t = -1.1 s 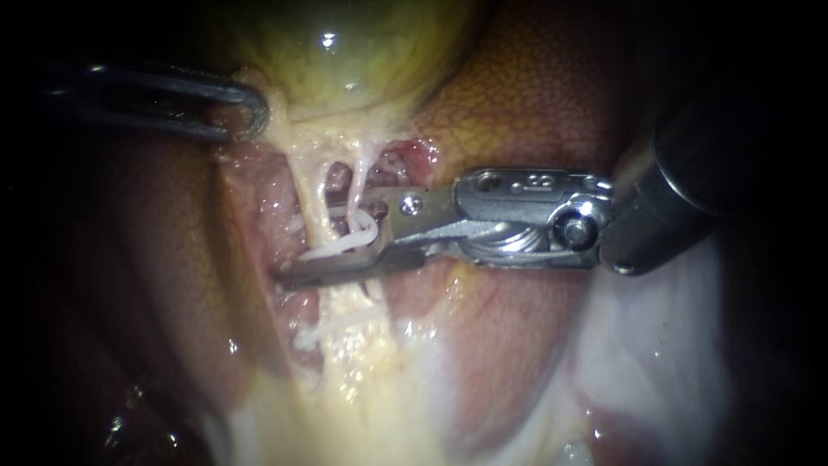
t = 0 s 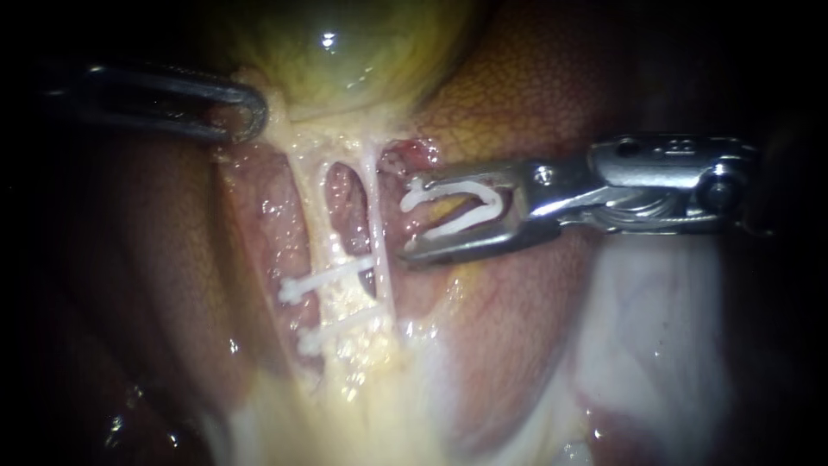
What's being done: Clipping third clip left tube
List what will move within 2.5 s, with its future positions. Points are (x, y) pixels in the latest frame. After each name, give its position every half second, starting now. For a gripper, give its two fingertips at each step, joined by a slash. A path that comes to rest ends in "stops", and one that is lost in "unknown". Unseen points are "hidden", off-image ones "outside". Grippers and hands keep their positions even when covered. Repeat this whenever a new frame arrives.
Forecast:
white surgical clip: (453, 211) (437, 225) (401, 240) (379, 237) (338, 229) (323, 195)
right gripper: (410, 184)/(399, 258) (386, 193)/(392, 281) (352, 214)/(360, 299) (337, 211)/(341, 288) (294, 210)/(298, 279) (276, 172)/(281, 243)

